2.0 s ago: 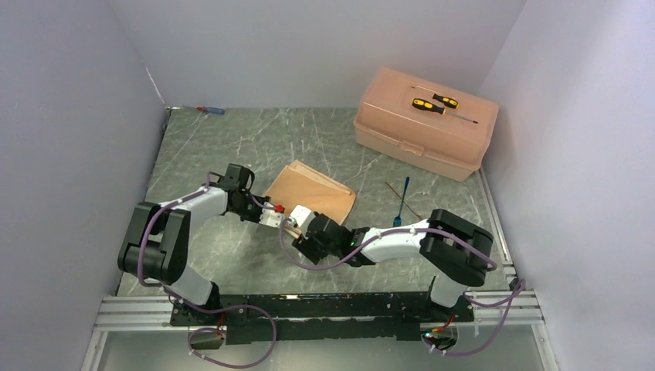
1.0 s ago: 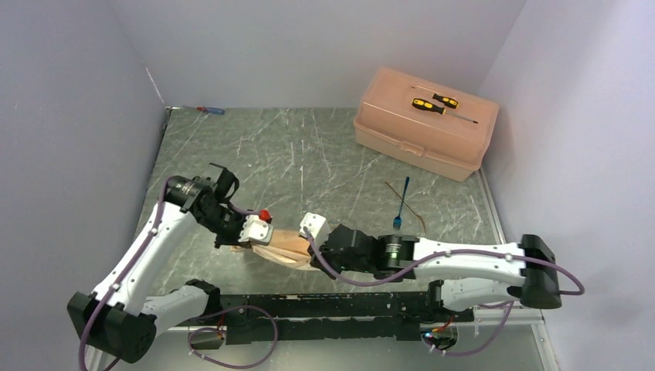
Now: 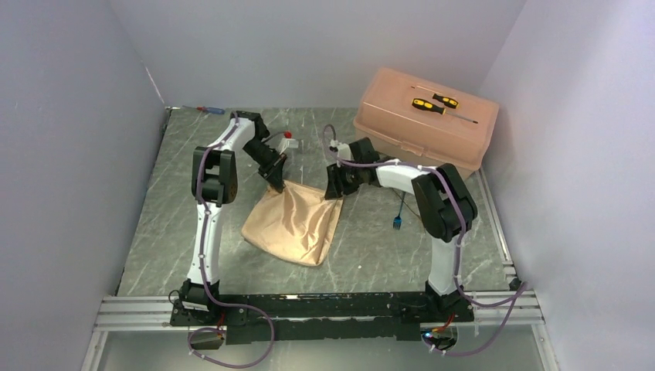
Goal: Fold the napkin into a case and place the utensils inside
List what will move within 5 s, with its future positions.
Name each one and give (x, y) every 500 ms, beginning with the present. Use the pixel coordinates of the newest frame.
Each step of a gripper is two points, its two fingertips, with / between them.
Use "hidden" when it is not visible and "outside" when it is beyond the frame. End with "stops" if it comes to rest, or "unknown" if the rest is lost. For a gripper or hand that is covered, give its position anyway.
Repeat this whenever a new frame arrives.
peach cloth napkin: (294, 222) (295, 220) (295, 220) (296, 219) (297, 217) (298, 216) (298, 216) (297, 216) (295, 212) stops
robot's left gripper: (283, 191)/(283, 191) (274, 169)/(284, 174) (263, 184)/(270, 187) (266, 185)/(269, 186) (272, 179)/(273, 180) (269, 167)/(275, 169) (274, 183)/(278, 185) (280, 180)/(284, 182) (281, 172)/(285, 175) (265, 161)/(280, 168) (275, 161)/(288, 169)
robot's right gripper: (326, 197)/(334, 194) (335, 181)/(352, 178) (327, 206)/(342, 206) (335, 203)/(337, 203) (342, 201)/(342, 201) (342, 200)/(353, 200) (323, 217)/(327, 215) (333, 219)/(335, 218) (326, 220)/(335, 218) (321, 241)/(330, 220) (330, 264)/(327, 242)

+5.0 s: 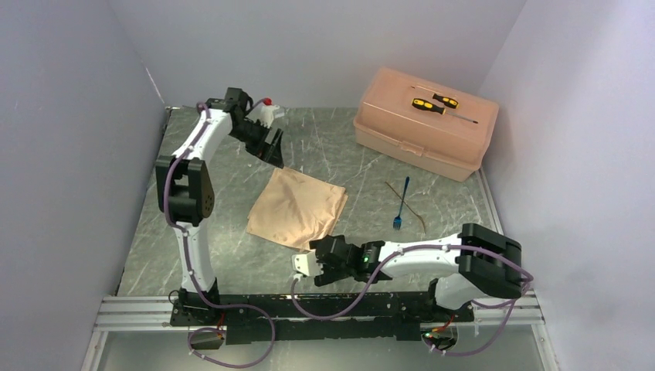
peach cloth napkin: (297, 208) (297, 208) (297, 208) (298, 205) (300, 200) (301, 198) stops
robot's left gripper: (271, 158)/(284, 166) (300, 187)/(310, 195) (302, 192)/(312, 201) (302, 192)/(312, 201) (302, 192)/(311, 201) (300, 174)/(310, 185) (274, 159)/(286, 171) (260, 187)/(272, 199) (265, 194)/(267, 196) (270, 186)/(270, 186) (274, 185)/(274, 185)
robot's right gripper: (330, 264)/(327, 242) (319, 255)/(316, 235) (315, 243)/(315, 242) (322, 225)/(322, 225) (331, 213)/(331, 213) (333, 214)/(333, 213) (334, 212)/(334, 212) (335, 211)/(336, 211) (333, 213)/(336, 211) (335, 209)/(346, 206) (328, 203)/(338, 199)

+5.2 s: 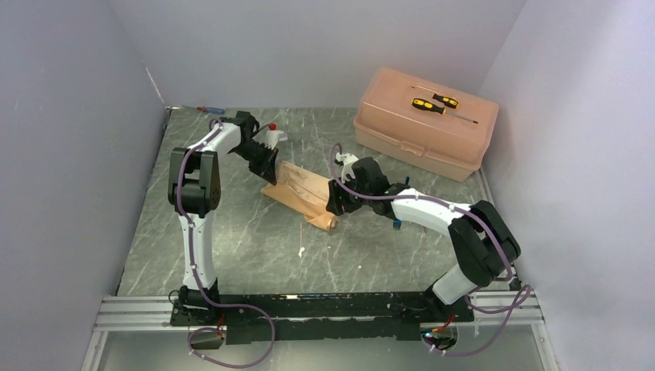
robot's left gripper: (276, 183)/(276, 183) (268, 181)/(273, 182) (278, 158)/(284, 161) (311, 180)/(315, 184) (311, 180)/(315, 184) (308, 176)/(313, 180) (300, 180)/(305, 185) (307, 204)/(310, 207) (304, 195)/(309, 199) (277, 213)/(282, 217) (268, 208)/(274, 213)
robot's right gripper: (328, 208)/(340, 202) (326, 225)/(339, 220) (327, 218)/(334, 216) (334, 214)/(334, 214) (341, 209)/(341, 209) (342, 208)/(342, 208) (341, 207)/(342, 207) (340, 205)/(350, 207) (327, 174)/(338, 174) (323, 176)/(331, 175) (327, 171)/(339, 169)

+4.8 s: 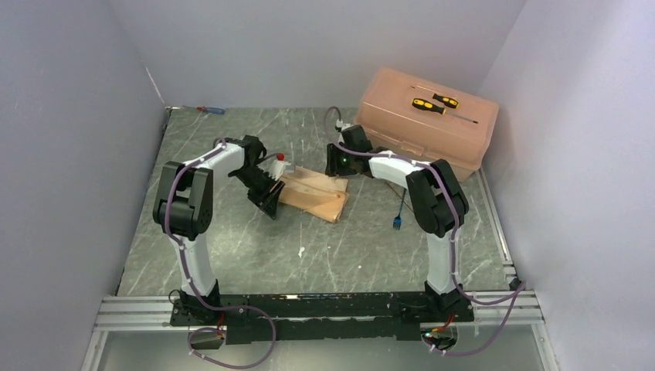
peach cloth napkin: (305, 193) (309, 191) (314, 189) (312, 195) (312, 195) (312, 195) (312, 195) (304, 199) (302, 207) stops
robot's left gripper: (270, 213)/(276, 218) (270, 197)/(276, 202) (283, 168)/(290, 174) (292, 163)/(299, 170) (276, 143)/(293, 156) (296, 203)/(309, 219) (296, 208)/(305, 230) (283, 202)/(288, 226) (271, 203)/(271, 229) (266, 164)/(270, 194) (256, 187)/(270, 207)
robot's right gripper: (327, 173)/(338, 171) (333, 181)/(342, 179) (334, 213)/(344, 213) (333, 225)/(346, 224) (329, 168)/(341, 167) (328, 162)/(341, 160) (330, 164)/(340, 162) (335, 180)/(342, 179) (336, 201)/(344, 200) (338, 181)/(351, 179) (337, 166)/(354, 165)

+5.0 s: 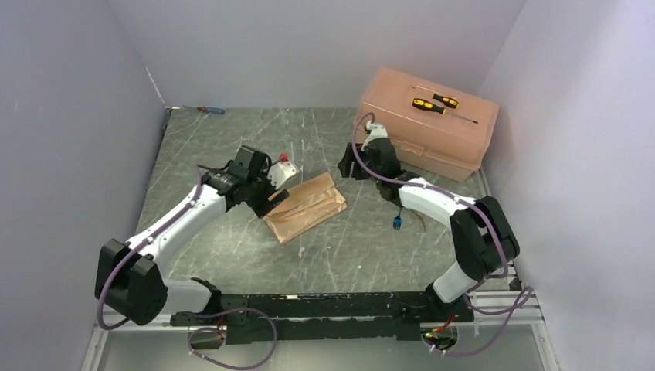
robot's left gripper: (255, 187)/(270, 207) (256, 203)/(271, 210) (265, 210)/(275, 214) (262, 219)/(268, 222) (257, 216)/(268, 223) (262, 220)/(262, 220) (255, 214)/(257, 216) (255, 201)/(265, 211) (264, 219)/(266, 235) (282, 234)/(277, 250) (288, 228)/(285, 235)
robot's right gripper: (338, 165)/(355, 165) (325, 182)/(337, 179) (319, 191)/(332, 187) (315, 199)/(327, 196) (321, 201)/(332, 198) (326, 203)/(336, 201) (328, 204)/(337, 202) (321, 199)/(331, 195) (292, 203)/(297, 200) (288, 210)/(290, 208) (290, 213)/(291, 212)

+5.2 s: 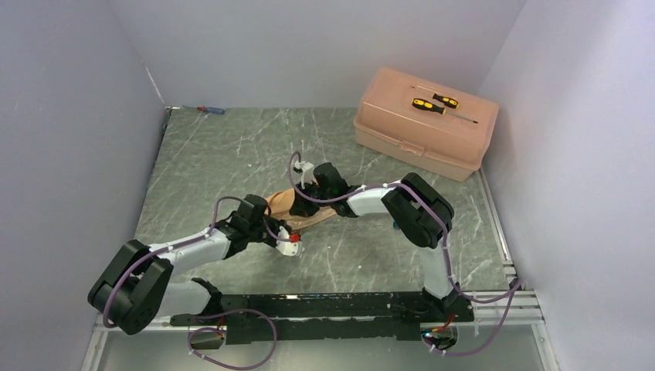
robot's left gripper: (286, 225)/(285, 226) (287, 217)/(287, 217) (286, 218)/(286, 219) (284, 212)/(285, 217) (279, 208)/(282, 228) (291, 231)/(289, 244) (295, 230)/(292, 242) (295, 231)/(295, 232) (291, 235)/(291, 235) (292, 230)/(290, 240) (296, 226)/(295, 232)
robot's right gripper: (290, 212)/(291, 212) (302, 213)/(310, 202) (296, 222)/(299, 206) (290, 221)/(291, 211) (290, 214)/(290, 213) (292, 211)/(292, 211) (293, 213)/(293, 212) (295, 209)/(296, 208) stops

